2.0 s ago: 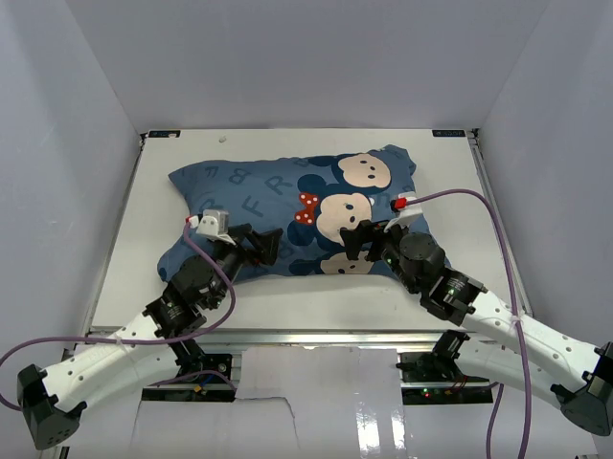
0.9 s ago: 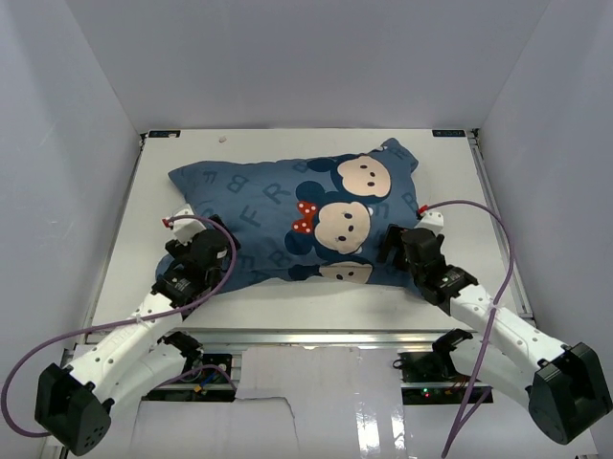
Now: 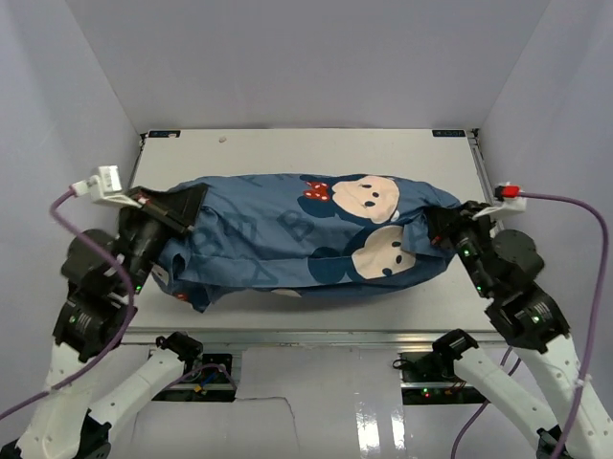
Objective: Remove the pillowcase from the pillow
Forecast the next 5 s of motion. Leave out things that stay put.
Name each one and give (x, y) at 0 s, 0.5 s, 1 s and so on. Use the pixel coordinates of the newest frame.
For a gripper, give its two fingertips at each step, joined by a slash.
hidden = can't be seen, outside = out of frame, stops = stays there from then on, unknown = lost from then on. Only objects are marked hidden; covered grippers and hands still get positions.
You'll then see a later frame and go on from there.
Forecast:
blue cartoon pillowcase: (306, 236) (319, 257) (310, 235) (319, 224) (324, 212) (325, 183) (329, 173) (332, 174) (342, 182) (345, 189) (345, 189)
robot's left gripper: (207, 183)/(207, 183) (226, 236)/(226, 236) (237, 158)/(266, 147) (214, 135)/(247, 131) (219, 203)/(248, 202) (245, 180)/(272, 178) (218, 209)/(244, 201) (209, 210)/(231, 200) (266, 237)/(266, 237) (273, 258)/(273, 258) (267, 258)/(267, 258)
robot's right gripper: (426, 205)/(426, 205) (432, 236)/(432, 236) (363, 150)/(394, 158) (367, 127)/(399, 128) (352, 120)/(381, 118) (350, 159)/(377, 147) (318, 217)/(342, 205) (315, 224)/(339, 209) (314, 224)/(339, 208) (286, 243)/(313, 223) (299, 233)/(315, 225)

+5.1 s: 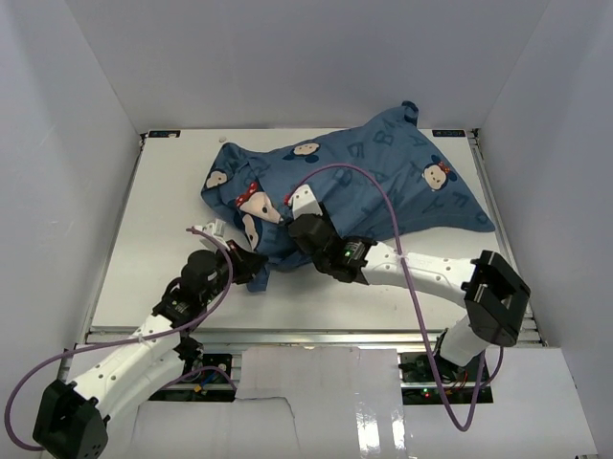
blue cartoon pillowcase: (345, 189) (346, 190) (345, 193) (345, 194) (345, 197) (342, 204) (338, 208) (338, 207) (338, 206) (342, 207) (344, 210)
white pillow: hidden (345, 190) (345, 191) (345, 191) (344, 194) (340, 202) (336, 207) (336, 206) (336, 204) (342, 201) (346, 205)
robot's left gripper: (266, 257)/(266, 257) (254, 260)/(267, 255) (263, 215)/(285, 206) (268, 235)/(285, 227) (271, 235)/(271, 235) (251, 263)/(251, 263) (254, 272)/(254, 272) (255, 273)/(255, 273) (249, 273)/(249, 273) (248, 267)/(248, 267) (255, 267)/(255, 267)
robot's right gripper: (302, 231)/(318, 223) (324, 212)/(324, 212) (314, 221)/(314, 221) (313, 221)/(313, 221) (315, 222)/(315, 222) (317, 226)/(317, 226) (297, 243)/(312, 233) (261, 267)/(286, 245) (274, 253)/(277, 251) (287, 213)/(288, 213) (301, 236)/(301, 236)

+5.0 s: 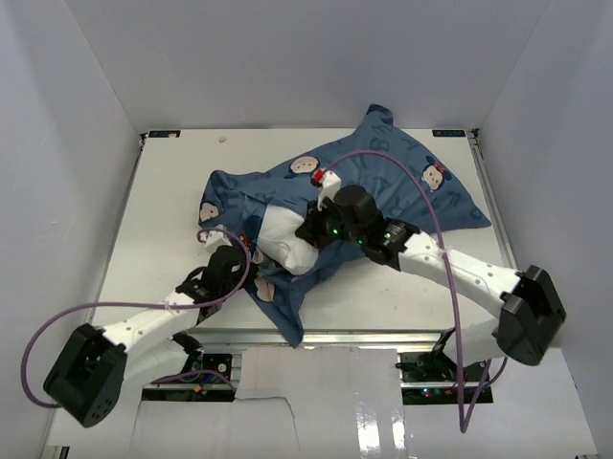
blue cartoon pillowcase: (343, 210) (352, 208) (358, 212) (364, 211) (368, 208) (369, 206) (370, 206) (368, 205) stops
white pillow: (345, 205) (357, 207) (361, 206) (362, 205) (361, 203) (360, 203) (358, 203) (358, 199) stops
robot's left gripper: (255, 267)/(255, 267) (251, 263)/(270, 254) (257, 239)/(279, 236) (260, 236)/(260, 236) (227, 220)/(227, 220) (240, 218)/(243, 217) (216, 182)/(238, 166) (259, 229)/(272, 208) (267, 235)/(279, 212) (289, 228)/(289, 228) (275, 218)/(275, 218)
robot's right gripper: (296, 231)/(297, 231) (321, 254)/(321, 254) (323, 237)/(323, 237) (325, 239)/(326, 239) (350, 231)/(350, 231) (350, 235)/(350, 235) (336, 230)/(337, 229) (315, 220)/(315, 219) (306, 223)/(306, 223) (307, 233)/(308, 232) (302, 233)/(324, 218)

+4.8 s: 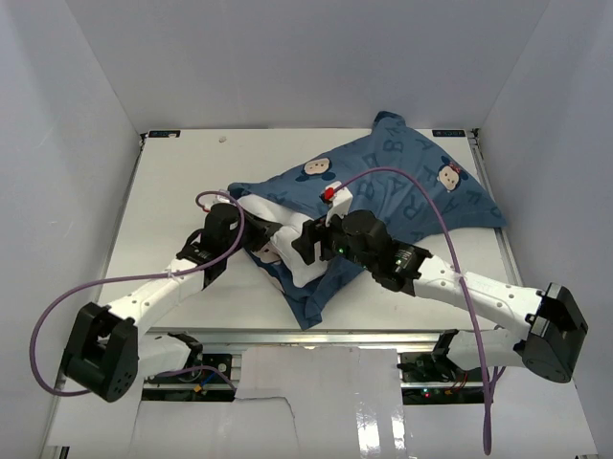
blue cartoon pillowcase: (372, 201) (366, 200) (364, 199) (360, 193) (353, 189) (349, 197) (353, 206) (355, 205) (360, 204) (367, 204) (370, 210)
white pillow: (358, 197) (351, 196) (348, 194) (342, 193) (336, 195) (338, 208) (345, 219) (341, 217) (337, 214) (331, 211) (328, 211)
robot's left gripper: (281, 227)/(281, 227) (272, 216)/(272, 216) (270, 213)/(270, 213) (256, 202)/(256, 202) (265, 209)/(265, 209) (290, 232)/(290, 232) (295, 247)/(295, 247) (292, 246)/(292, 246) (287, 242)/(287, 242) (269, 226)/(269, 226) (268, 216)/(268, 216)
robot's right gripper: (292, 243)/(313, 230) (320, 241)/(340, 227) (330, 246)/(330, 246) (350, 235)/(350, 235) (365, 216)/(365, 216) (355, 211)/(368, 204) (289, 189)/(305, 170) (276, 205)/(279, 200) (276, 177)/(276, 177) (306, 159)/(306, 159) (318, 169)/(342, 162)

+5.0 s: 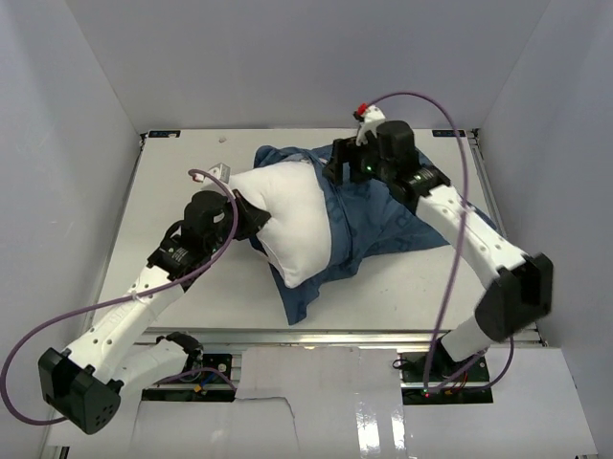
blue cartoon pillowcase: (371, 210) (375, 204) (380, 199) (383, 194) (383, 194) (387, 187) (379, 180) (364, 175) (350, 182) (345, 189) (348, 189)
white pillow: (328, 210) (330, 204) (333, 199) (335, 194) (335, 194) (335, 191) (332, 190) (324, 196) (313, 217) (310, 230) (309, 229)
robot's left gripper: (268, 214)/(268, 214) (265, 200)/(265, 200) (272, 198)/(272, 198) (275, 192)/(275, 192) (274, 193)/(274, 193) (273, 192)/(273, 192) (273, 198)/(273, 198) (275, 210)/(275, 210) (276, 247)/(276, 247) (272, 258)/(272, 258) (269, 260)/(269, 260)
robot's right gripper: (322, 170)/(346, 163) (333, 237)/(352, 222) (316, 265)/(331, 255) (347, 246)/(347, 246) (306, 270)/(328, 257) (342, 246)/(342, 246) (386, 226)/(386, 226) (375, 220)/(383, 222) (374, 182)/(401, 170) (269, 175)/(291, 153) (271, 188)/(274, 185)

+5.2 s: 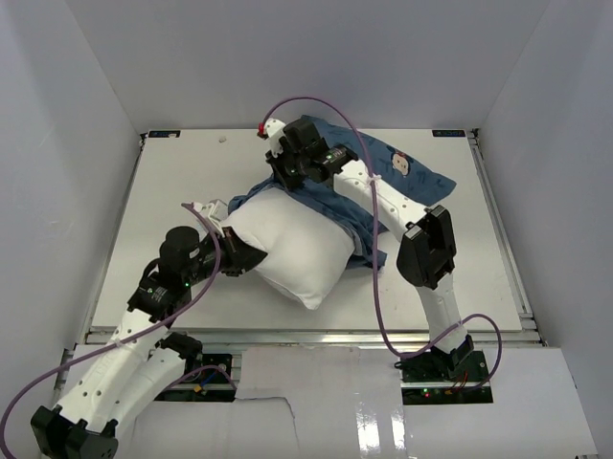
blue cartoon pillowcase: (350, 188) (372, 204) (381, 209) (385, 202) (392, 199) (395, 198) (392, 186) (390, 183) (376, 187) stops
white pillow: (309, 229) (300, 220) (302, 217) (302, 212) (308, 205) (309, 201) (306, 179) (306, 191) (305, 229) (303, 240) (302, 242)
robot's left gripper: (268, 255)/(268, 255) (251, 227)/(251, 227) (246, 219)/(246, 219) (247, 211)/(247, 211) (252, 206)/(252, 206) (255, 198)/(255, 198) (243, 164)/(243, 164) (253, 184)/(253, 184) (259, 244)/(259, 244) (262, 259)/(262, 259) (261, 261)/(261, 261)
robot's right gripper: (277, 180)/(277, 180) (329, 146)/(329, 146) (344, 144)/(363, 142) (369, 150)/(400, 140) (330, 260)/(355, 244) (334, 260)/(345, 256) (389, 229)/(389, 229) (393, 226)/(402, 229) (377, 176)/(404, 168) (295, 166)/(317, 150) (289, 177)/(300, 166)

